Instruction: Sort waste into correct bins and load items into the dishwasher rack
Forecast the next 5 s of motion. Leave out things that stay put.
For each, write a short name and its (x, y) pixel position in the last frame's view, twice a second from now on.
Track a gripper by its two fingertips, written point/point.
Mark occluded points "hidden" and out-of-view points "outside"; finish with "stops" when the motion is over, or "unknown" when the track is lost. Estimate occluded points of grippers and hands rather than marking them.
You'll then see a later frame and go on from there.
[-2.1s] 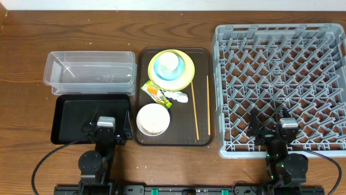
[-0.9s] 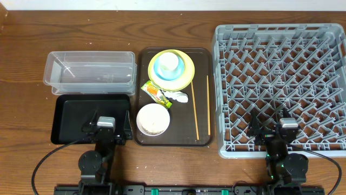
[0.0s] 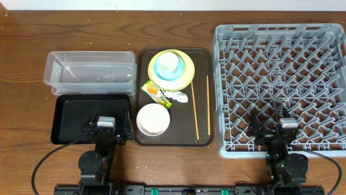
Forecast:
robot's left gripper: (97, 109)/(126, 112) (97, 109)/(126, 112) (97, 109)/(126, 112) (97, 109)/(126, 112) (97, 109)/(126, 112) (97, 109)/(126, 112) (97, 109)/(126, 112) (97, 109)/(126, 112) (97, 109)/(126, 112) (102, 107)/(131, 113) (121, 107)/(146, 118)

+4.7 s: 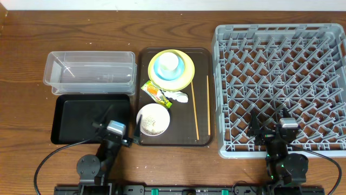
robot's left gripper: (113, 104)/(141, 115) (120, 107)/(145, 115) (144, 92)/(160, 92) (157, 98)/(157, 98) (161, 92)/(162, 92) (166, 93)/(178, 94) (176, 96)/(188, 94) (175, 94)/(186, 91) (175, 98)/(184, 94) (180, 99)/(180, 98) (154, 69)/(155, 69)

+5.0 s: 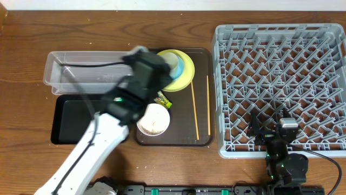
yellow-green snack wrapper: (156, 94) (156, 94) (156, 94) (156, 94) (156, 94) (156, 94) (156, 94) (156, 94) (156, 92) (154, 87) (133, 78)
robot's left gripper: (154, 69)/(155, 69) (99, 68)/(100, 67) (94, 77)/(105, 64) (135, 93)/(144, 88) (153, 96)/(163, 93) (156, 93)/(164, 92) (155, 93)/(163, 92) (155, 94)/(163, 93) (157, 95)/(161, 94) (159, 86)/(160, 86) (141, 68)/(142, 68)

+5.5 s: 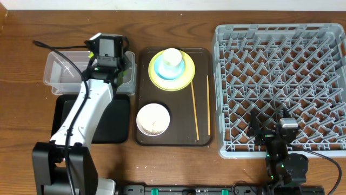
yellow-green snack wrapper: (106, 68) (109, 72) (111, 75) stops
robot's left gripper: (111, 60)/(112, 60) (104, 65)/(116, 58) (112, 59)/(132, 49) stops

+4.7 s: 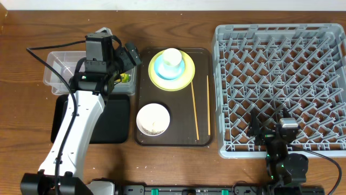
robot's left gripper: (112, 60)/(135, 49) (112, 61)/(136, 50) (128, 92)/(135, 88) (151, 112)/(156, 111) (163, 114)/(169, 114) (165, 116)/(172, 117) (166, 118)/(173, 119) (165, 116)/(171, 117) (165, 118)/(168, 118) (164, 120)/(165, 120) (148, 105)/(149, 105)

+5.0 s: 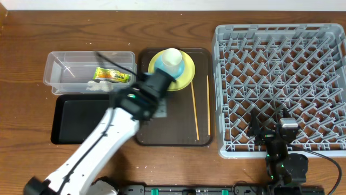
white bowl: hidden (104, 108) (98, 111) (100, 104) (94, 101) (91, 101) (93, 103) (94, 103) (100, 104) (124, 108) (139, 112)
rice grains: hidden (104, 111) (96, 115) (99, 119) (97, 123) stops
robot's left gripper: (148, 105)/(149, 105) (116, 98)/(117, 98) (103, 102)/(104, 101) (99, 97)/(99, 97) (88, 96)/(88, 96) (87, 96)/(87, 96) (88, 97)/(88, 97) (88, 97)/(88, 97) (94, 97)/(94, 97) (129, 100)/(129, 100) (161, 108)/(161, 108)

